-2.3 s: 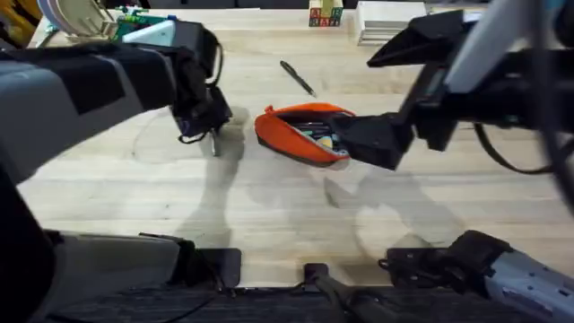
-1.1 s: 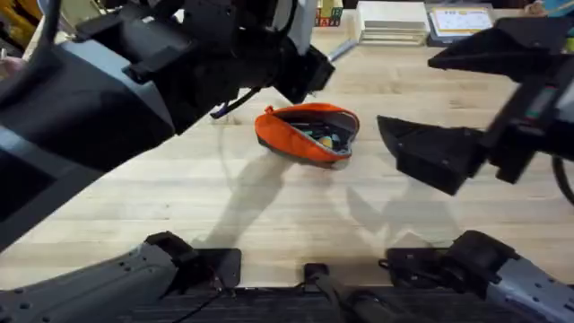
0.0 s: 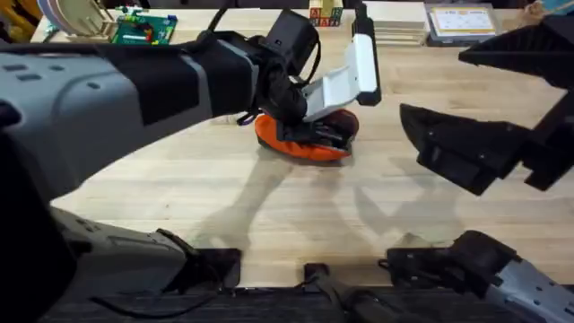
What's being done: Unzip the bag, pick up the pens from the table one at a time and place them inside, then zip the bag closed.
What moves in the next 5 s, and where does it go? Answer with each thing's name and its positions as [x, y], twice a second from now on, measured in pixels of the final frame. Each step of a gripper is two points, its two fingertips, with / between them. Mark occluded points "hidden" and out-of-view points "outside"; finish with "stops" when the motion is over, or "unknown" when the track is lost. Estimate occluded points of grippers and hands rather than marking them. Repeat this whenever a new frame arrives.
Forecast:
black pen: hidden hidden [298, 79] [298, 79] [298, 79] [298, 79] [298, 79] [299, 78] [301, 77] [311, 60] [334, 43]
robot's left gripper: [316, 131]/[316, 131] [313, 103]/[316, 144] [305, 58]/[316, 112] [260, 35]/[283, 89] [222, 53]/[251, 97] [195, 50]/[229, 87] [199, 63]/[232, 98] stops
robot's right gripper: [403, 100]/[462, 51] [403, 100]/[462, 51] [403, 99]/[462, 51] [341, 71]/[393, 33] [311, 31]/[359, 6] [300, 55]/[338, 35] [285, 67]/[317, 51] [285, 85]/[315, 72] [301, 77]/[302, 76] [303, 72]/[303, 72] [333, 39]/[333, 38]

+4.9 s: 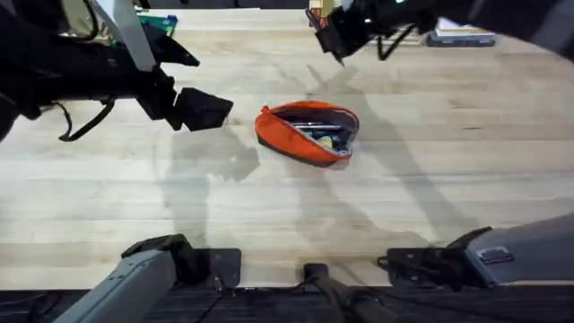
black pen: [325, 38] [370, 62] [384, 100] [366, 113] [348, 127] [319, 131] [307, 129] [311, 131] [314, 132] [314, 132] hidden
robot's left gripper: [199, 63]/[232, 97] [199, 63]/[232, 97] [199, 63]/[232, 97] [199, 63]/[232, 97] [199, 63]/[232, 97] [199, 63]/[232, 98] [199, 63]/[232, 97] [197, 61]/[230, 96] [214, 71]/[237, 105] [234, 85]/[245, 120] [237, 91]/[246, 124]
robot's right gripper: [326, 38]/[326, 38] [372, 62]/[372, 62] [385, 99]/[386, 99] [379, 129]/[379, 128] [358, 134]/[358, 133] [322, 130]/[322, 129] [304, 141]/[314, 114] [312, 150]/[329, 111] [311, 130]/[342, 95] [310, 128]/[343, 96] [305, 124]/[340, 102]

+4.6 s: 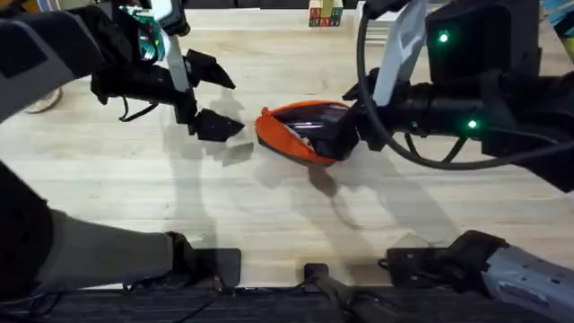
robot's left gripper: [235, 87]/[246, 122] [237, 91]/[246, 124] [237, 91]/[246, 124] [237, 91]/[246, 124] [237, 91]/[246, 124] [236, 91]/[246, 124] [236, 91]/[246, 124] [236, 91]/[246, 124] [237, 93]/[247, 127] [239, 91]/[249, 124] [251, 100]/[258, 128]
robot's right gripper: [309, 126]/[343, 95] [302, 126]/[337, 105] [266, 115]/[303, 89] [248, 122]/[280, 96] [242, 122]/[274, 95] [245, 119]/[276, 95] [256, 114]/[272, 102] [263, 108]/[264, 108] [260, 92]/[261, 92] [261, 92]/[261, 92] [259, 79]/[259, 79]

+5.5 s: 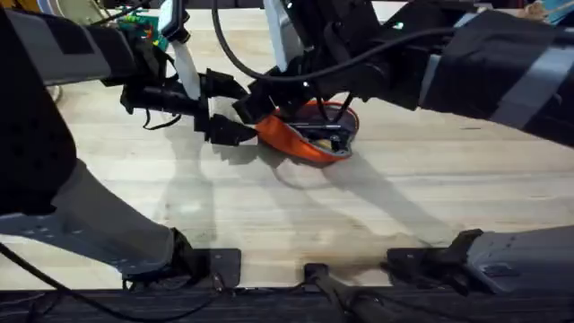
robot's left gripper: [252, 99]/[259, 127] [229, 79]/[236, 110] [210, 77]/[216, 113] [210, 76]/[216, 113] [210, 76]/[216, 113] [210, 76]/[216, 113] [210, 76]/[216, 113] [210, 76]/[216, 113] [216, 79]/[220, 115] [248, 92]/[244, 130] [254, 101]/[252, 138]
robot's right gripper: [248, 103]/[285, 79] [250, 105]/[286, 81] [248, 103]/[287, 83] [246, 116]/[281, 97] [245, 120]/[279, 101] [259, 113]/[266, 109] [261, 112]/[262, 111] [260, 104]/[260, 104] [260, 99]/[260, 99] stops

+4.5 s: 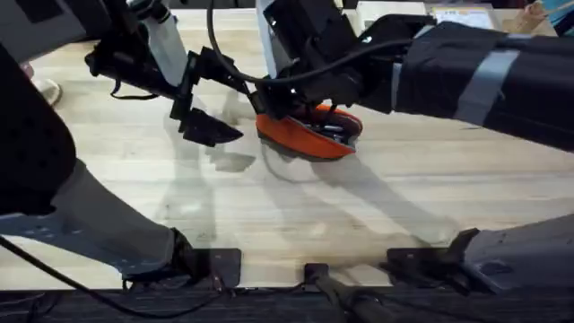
orange zippered pencil bag: [309, 130] [309, 130] [309, 130] [309, 130] [312, 131] [315, 131] [317, 127] [318, 126] [319, 126] [314, 126] [312, 128]
robot's left gripper: [248, 92]/[244, 130] [254, 101]/[252, 138] [264, 102]/[264, 136] [267, 111]/[268, 122] [272, 112]/[272, 112] [275, 113]/[275, 113] [277, 112]/[277, 112] [275, 113]/[275, 113] [275, 115]/[275, 115] [269, 117]/[269, 117] [269, 99]/[270, 131]
robot's right gripper: [260, 99]/[260, 99] [260, 99]/[260, 99] [260, 99]/[260, 99] [260, 99]/[261, 99] [279, 100]/[279, 100] [305, 105]/[305, 105] [353, 101]/[353, 101] [379, 97]/[379, 97] [381, 117]/[381, 117] [383, 84]/[422, 94] [389, 85]/[435, 84]

